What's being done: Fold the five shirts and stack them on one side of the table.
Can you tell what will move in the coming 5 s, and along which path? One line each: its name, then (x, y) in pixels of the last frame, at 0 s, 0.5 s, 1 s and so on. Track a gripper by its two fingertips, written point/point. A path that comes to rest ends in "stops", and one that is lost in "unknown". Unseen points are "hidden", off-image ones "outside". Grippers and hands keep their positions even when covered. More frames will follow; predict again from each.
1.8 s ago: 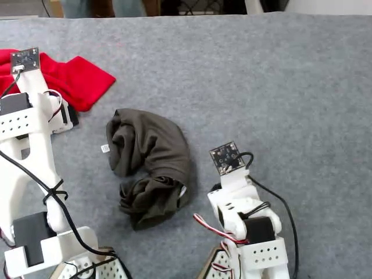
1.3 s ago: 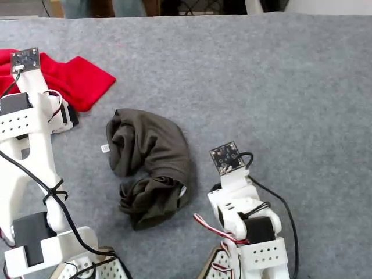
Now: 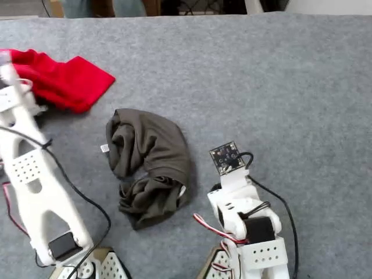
left gripper: (28, 115)/(36, 113) (10, 98)/(19, 94) (67, 116)/(86, 115) (119, 146)/(129, 148) (123, 148)/(131, 149) (121, 150)/(129, 151) (119, 151)/(127, 152) (118, 152)/(125, 153) (117, 154)/(124, 154) (122, 154)/(129, 155) (127, 154)/(133, 156)

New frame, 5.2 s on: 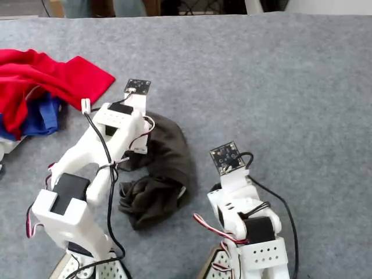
dark olive printed shirt: (152, 164) (152, 166) (142, 163) (131, 160) (126, 160) (126, 159) (127, 159) (127, 159) (127, 159) (141, 158) (171, 156)
left gripper: (129, 155)/(135, 156) (124, 159)/(130, 160) (99, 156)/(105, 156) (74, 153)/(79, 152) (64, 152)/(72, 150) (33, 162)/(52, 152) (34, 179)/(55, 168) (45, 196)/(65, 187) (45, 196)/(65, 187) (45, 196)/(65, 187) (45, 192)/(65, 183)
right gripper: (214, 191)/(231, 187) (214, 191)/(231, 187) (214, 191)/(231, 187) (214, 191)/(231, 187) (214, 191)/(231, 187) (203, 193)/(220, 186) (195, 179)/(212, 171) (187, 159)/(206, 151) (148, 183)/(159, 174) (174, 166)/(182, 161) (223, 149)/(228, 147)

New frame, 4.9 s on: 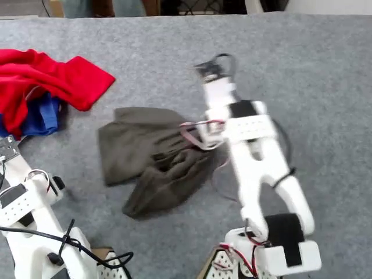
dark olive printed shirt: (156, 156) (218, 157) (230, 162) (230, 162) (230, 162) (230, 162) (230, 161) (230, 161) (229, 154) (224, 120) (224, 98)
left gripper: (45, 196)/(65, 187) (48, 179)/(70, 170) (69, 178)/(93, 172) (70, 183)/(96, 177) (71, 186)/(98, 180) (71, 186)/(98, 180) (71, 186)/(98, 180) (71, 186)/(98, 180) (73, 183)/(100, 177) (81, 168)/(110, 163) (96, 156)/(126, 153)
right gripper: (207, 145)/(213, 143) (272, 159)/(280, 157) (286, 157)/(301, 145) (233, 130)/(246, 118) (197, 116)/(207, 105) (188, 120)/(196, 111) (188, 119)/(194, 112) (187, 119)/(192, 113) (194, 108)/(197, 104) (226, 58)/(231, 54) (260, 30)/(266, 27)

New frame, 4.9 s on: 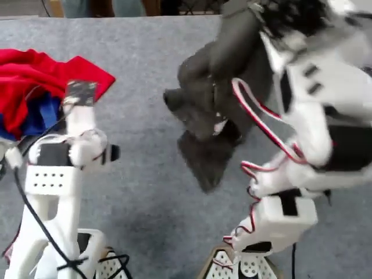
dark olive printed shirt: (220, 93) (242, 119) (264, 144) (279, 161) (280, 161) (260, 149) (213, 132) (167, 134) (148, 149) (146, 169) (142, 171)
left gripper: (87, 156)/(119, 152) (130, 155)/(153, 155) (173, 155)/(188, 159) (211, 151)/(219, 156) (226, 143)/(231, 146) (203, 123)/(208, 126) (159, 105)/(165, 107) (119, 121)/(125, 122) (103, 152)/(110, 153) (97, 180)/(103, 182) (72, 167)/(78, 168)
right gripper: (251, 17)/(258, 14) (294, 80)/(300, 79) (336, 144)/(341, 144) (363, 190)/(368, 193) (358, 194)/(363, 197) (318, 166)/(323, 168) (278, 148)/(287, 147) (287, 154)/(302, 151) (254, 149)/(272, 143) (195, 137)/(211, 130) (167, 133)/(178, 129)

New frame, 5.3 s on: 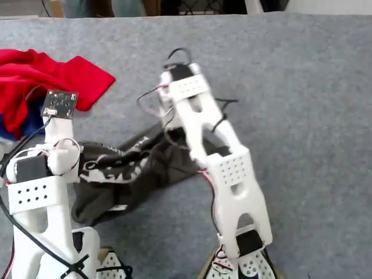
dark olive printed shirt: (142, 171) (149, 162) (149, 162) (149, 162) (149, 162) (149, 162) (149, 162) (149, 161) (148, 161) (148, 160) (114, 108)
left gripper: (70, 169)/(76, 169) (70, 169)/(76, 169) (70, 169)/(76, 169) (70, 169)/(76, 169) (70, 169)/(76, 169) (70, 169)/(76, 169) (71, 170)/(77, 170) (71, 170)/(77, 170) (70, 168)/(76, 168) (70, 166)/(76, 166) (12, 146)/(16, 143)
right gripper: (174, 133)/(181, 130) (215, 135)/(226, 130) (202, 126)/(216, 123) (189, 117)/(207, 115) (188, 115)/(206, 114) (188, 119)/(202, 117) (188, 120)/(197, 119) (187, 119)/(194, 118) (188, 115)/(195, 114) (188, 112)/(195, 110) (192, 22)/(199, 20)

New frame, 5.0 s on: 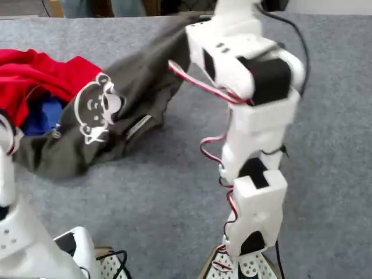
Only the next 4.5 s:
dark olive printed shirt: (114, 108) (139, 135) (159, 157) (157, 163) (157, 163) (158, 161) (162, 156) (167, 155) (171, 156) (171, 156)
left gripper: (12, 146)/(16, 143) (41, 150)/(49, 146) (82, 145)/(94, 142) (155, 115)/(176, 114) (181, 121)/(197, 120) (178, 125)/(185, 125) (157, 110)/(163, 108) (152, 102)/(162, 97) (162, 100)/(178, 92) (178, 103)/(188, 97)
right gripper: (192, 22)/(199, 20) (249, 106)/(256, 106) (296, 177)/(302, 178) (300, 193)/(306, 194) (296, 194)/(302, 195) (291, 187)/(297, 189) (288, 180)/(294, 181) (297, 186)/(302, 187) (309, 199)/(315, 200) (309, 199)/(315, 200)

